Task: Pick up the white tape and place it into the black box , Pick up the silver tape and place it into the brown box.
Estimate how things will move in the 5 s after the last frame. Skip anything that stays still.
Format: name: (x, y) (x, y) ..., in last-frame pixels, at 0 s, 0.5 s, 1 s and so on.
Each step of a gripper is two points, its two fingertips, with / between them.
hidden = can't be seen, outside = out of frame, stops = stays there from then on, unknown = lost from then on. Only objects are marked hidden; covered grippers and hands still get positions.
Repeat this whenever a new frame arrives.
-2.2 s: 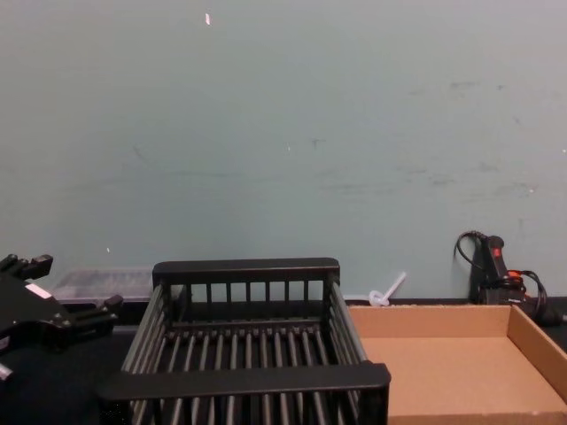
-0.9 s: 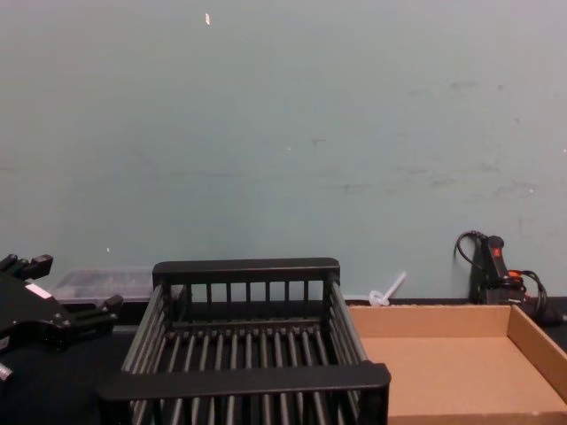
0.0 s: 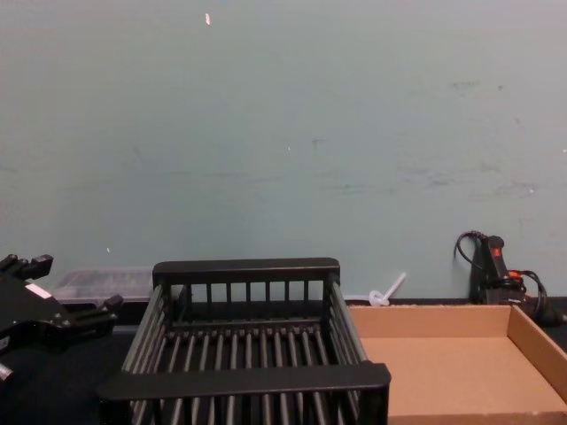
white tape roll: hidden hidden hidden hidden hidden (480, 371) (420, 342) (361, 314) (307, 293) (292, 297) (293, 357)
right gripper: outside outside outside outside outside (496, 337)/(507, 328) (438, 310)/(448, 302) (380, 284)/(389, 275) (326, 263)/(335, 255) (309, 267)/(318, 260) (302, 272)/(320, 256)

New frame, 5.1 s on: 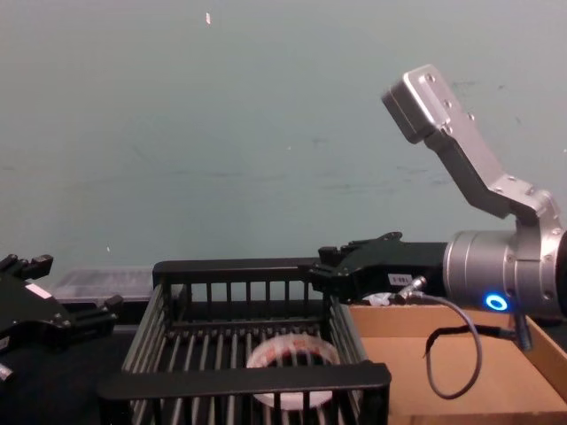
right gripper: (301, 273)/(322, 255) (312, 270)/(346, 245) (324, 267)/(370, 236) (360, 279)/(413, 241) (415, 349)/(467, 304) (403, 423)/(456, 382) outside outside outside outside outside

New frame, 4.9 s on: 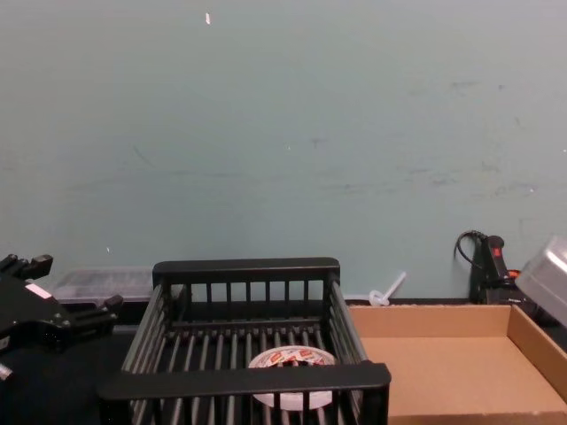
silver tape roll: hidden hidden hidden hidden (466, 421) (485, 363) (488, 343) (488, 342) (487, 382) stops
right gripper: outside outside outside outside (464, 406)/(478, 392) (485, 346)/(500, 336) (491, 328)/(505, 319) (490, 327)/(504, 318) (480, 332)/(512, 313) (472, 333)/(524, 306) (479, 319)/(539, 286)

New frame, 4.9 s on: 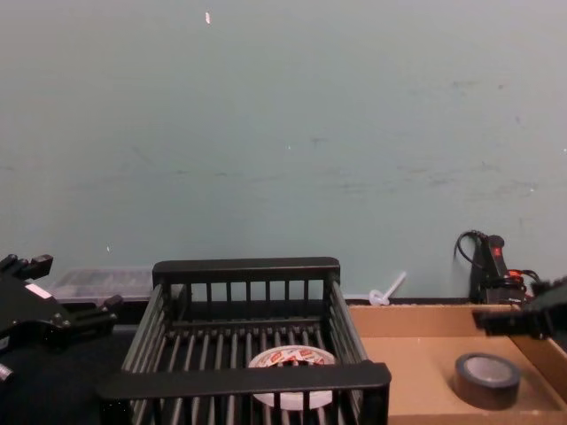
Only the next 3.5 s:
right gripper: (476, 320)/(534, 290) (494, 315)/(558, 270) (508, 319)/(565, 268) (512, 323)/(565, 272) stops

